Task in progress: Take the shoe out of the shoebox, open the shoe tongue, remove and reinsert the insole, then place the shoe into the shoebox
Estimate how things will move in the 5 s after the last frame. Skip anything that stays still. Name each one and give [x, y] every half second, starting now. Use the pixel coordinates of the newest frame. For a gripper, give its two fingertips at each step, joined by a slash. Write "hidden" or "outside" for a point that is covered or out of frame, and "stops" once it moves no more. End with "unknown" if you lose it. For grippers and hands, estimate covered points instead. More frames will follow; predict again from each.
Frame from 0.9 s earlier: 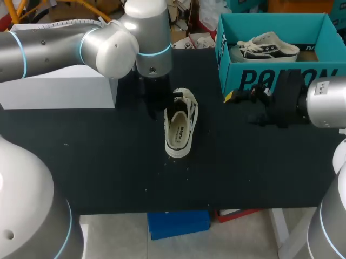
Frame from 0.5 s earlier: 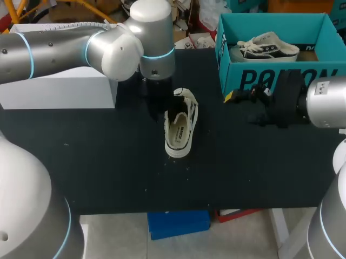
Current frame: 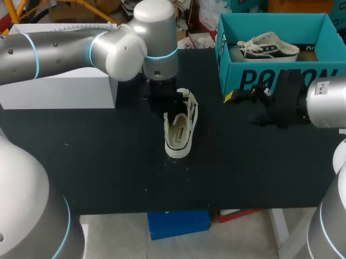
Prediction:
black and white canvas sneaker: [181, 122] [179, 118] [169, 87] [159, 57] [109, 48] [88, 45] [83, 43] [61, 36] [61, 48] [60, 58] [59, 67]
robot's left gripper: [169, 123]/[168, 123] [170, 116]/[169, 116] [168, 91]/[167, 92] [148, 58]/[147, 58] [98, 47]/[98, 48] [82, 53]/[81, 54] [75, 50]/[74, 51] [62, 43]/[62, 43] [61, 55]/[61, 56] [60, 65]/[60, 66] [61, 76]/[60, 76]

